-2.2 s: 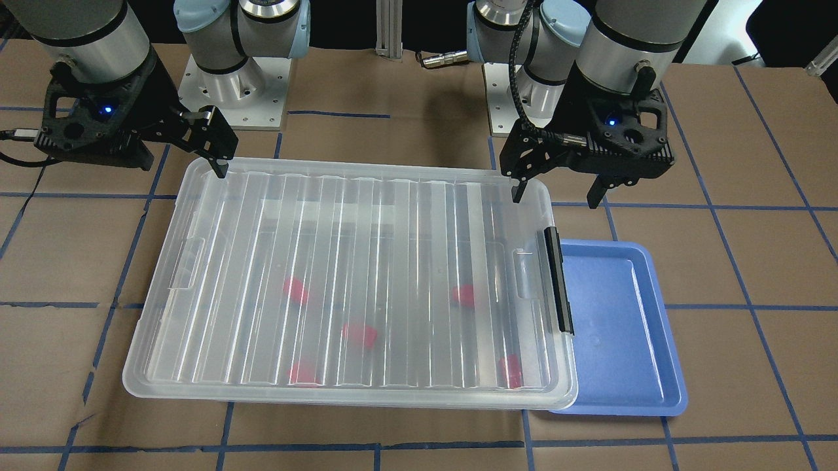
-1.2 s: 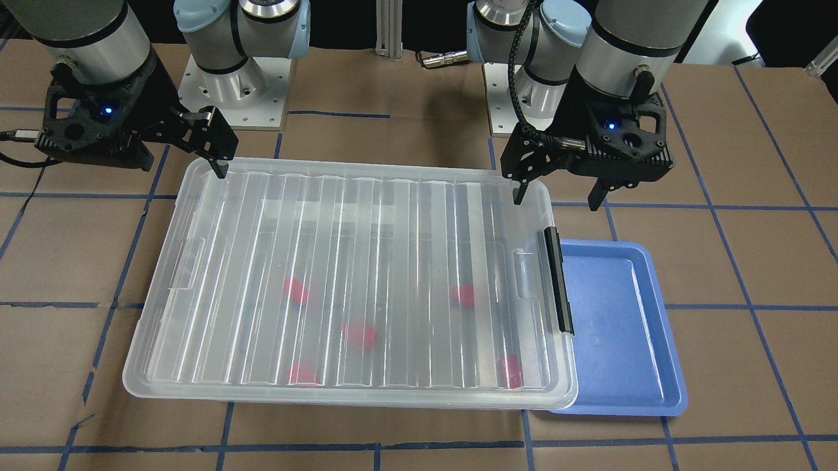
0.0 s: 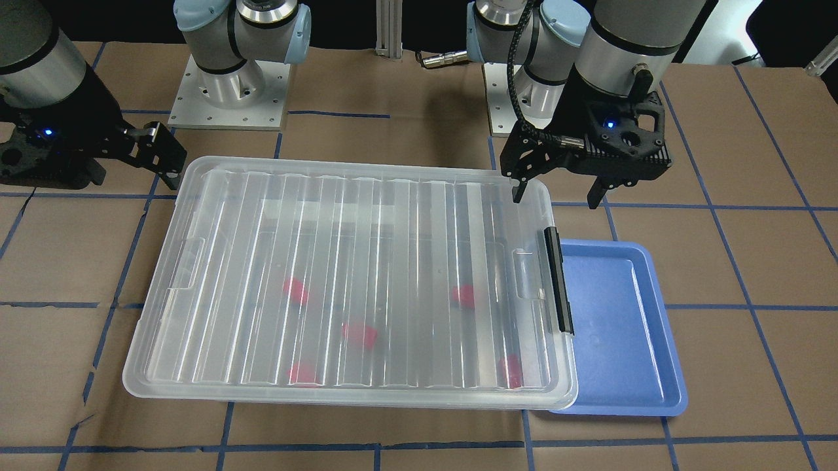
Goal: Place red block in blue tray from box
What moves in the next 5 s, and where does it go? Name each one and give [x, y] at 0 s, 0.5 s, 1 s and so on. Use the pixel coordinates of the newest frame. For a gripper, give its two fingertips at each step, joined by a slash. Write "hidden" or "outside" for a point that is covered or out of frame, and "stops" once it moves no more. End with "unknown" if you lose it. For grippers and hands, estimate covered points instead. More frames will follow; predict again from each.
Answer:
clear ribbed plastic box lid: [354, 281] [354, 281] [354, 281] [354, 281] [336, 280] [317, 279] [296, 278] [270, 277] [244, 275] [230, 275] [227, 274]
robot's left gripper: [586, 205]/[518, 199] [587, 205]/[518, 199] [586, 205]/[517, 199] [586, 204]/[518, 198] [587, 204]/[518, 198] [586, 204]/[518, 198] [587, 204]/[518, 198] [587, 204]/[519, 198] [589, 203]/[520, 196] [588, 210]/[521, 189] [558, 225]/[517, 179]
robot's right gripper: [176, 183]/[107, 178] [174, 221]/[112, 216] [188, 233]/[131, 230] [184, 237]/[127, 233] [172, 236]/[114, 232] [146, 235]/[87, 233] [134, 234]/[75, 234] [108, 232]/[48, 232] [82, 230]/[21, 231] [61, 228]/outside [45, 226]/outside

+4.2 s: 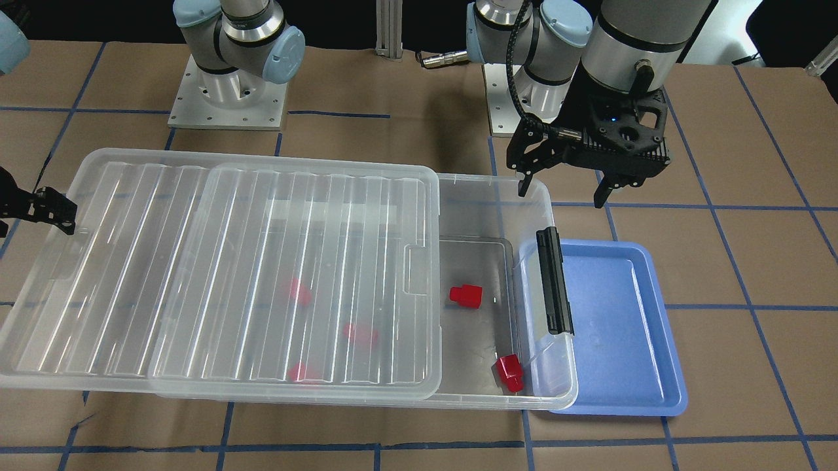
robot's left gripper: [592, 204]/[523, 193] [573, 217]/[516, 183] [548, 233]/[520, 183] [530, 253]/[518, 200] [512, 285]/[505, 233] [499, 300]/[493, 252] [492, 304]/[485, 259] [485, 311]/[479, 268] [477, 313]/[472, 273] [472, 313]/[469, 278] [467, 309]/[466, 290]
robot's right gripper: [70, 229]/[8, 231] [54, 227]/outside [25, 226]/outside [42, 205]/outside [142, 174]/[71, 164] [213, 169]/[145, 159] stops

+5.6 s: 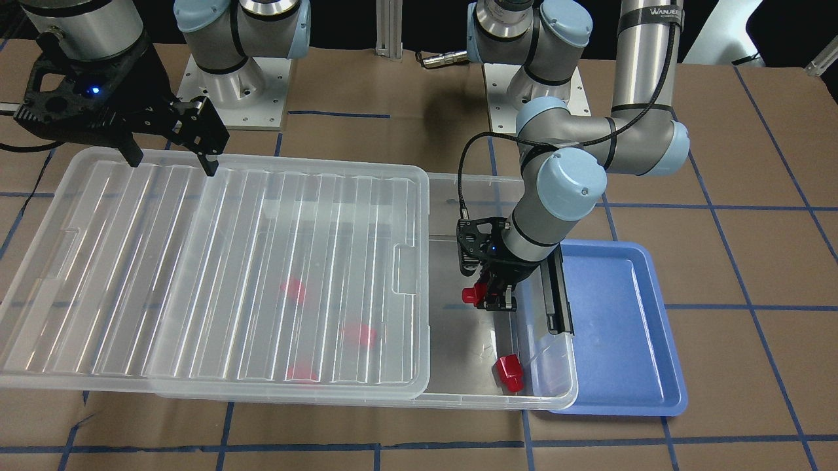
clear ribbed plastic box lid: [221, 273] [221, 273] [221, 273] [221, 273] [221, 273] [221, 273] [221, 273] [221, 273] [221, 273] [232, 274] [251, 276]
red block: [478, 294] [504, 258] [597, 264] [600, 280] [601, 296] [601, 311] stops
robot's left gripper: [481, 304]/[479, 287] [509, 272]/[505, 253] [601, 275]/[592, 255] [647, 299]/[639, 280] [614, 321]/[610, 303] [602, 322]/[599, 305] [605, 330]/[599, 295] [622, 310]/[609, 262] [648, 260]/[633, 203] [644, 231]/[626, 172] [607, 219]/[568, 167]
robot's right gripper: [210, 170]/[141, 161] [211, 170]/[142, 162] [211, 171]/[142, 163] [182, 177]/[111, 171] [72, 187]/[1, 182] [13, 209]/outside [22, 220]/outside [33, 219]/outside [38, 218]/outside [56, 217]/[4, 210] [73, 220]/[20, 214]

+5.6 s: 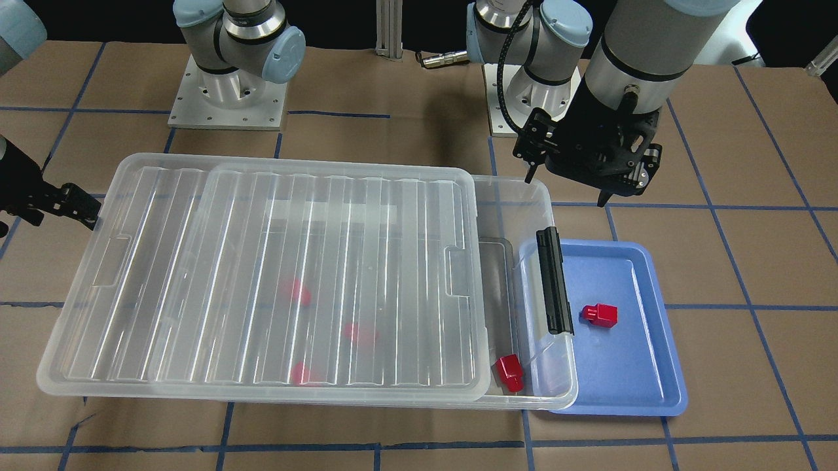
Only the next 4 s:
clear ribbed plastic box lid: [274, 279] [293, 279] [313, 280] [332, 281] [341, 281] [346, 281] stops
robot's left gripper: [598, 202]/[533, 181] [610, 191]/[540, 186] [607, 180]/[538, 178] stops
robot's right gripper: [96, 226]/[43, 220] [112, 228]/[58, 224] [135, 231]/[80, 226] [147, 233]/[94, 229] [160, 235]/[105, 231] [129, 232]/[68, 228] [113, 193]/[44, 187] [179, 166]/[108, 158] [216, 160]/[145, 152]

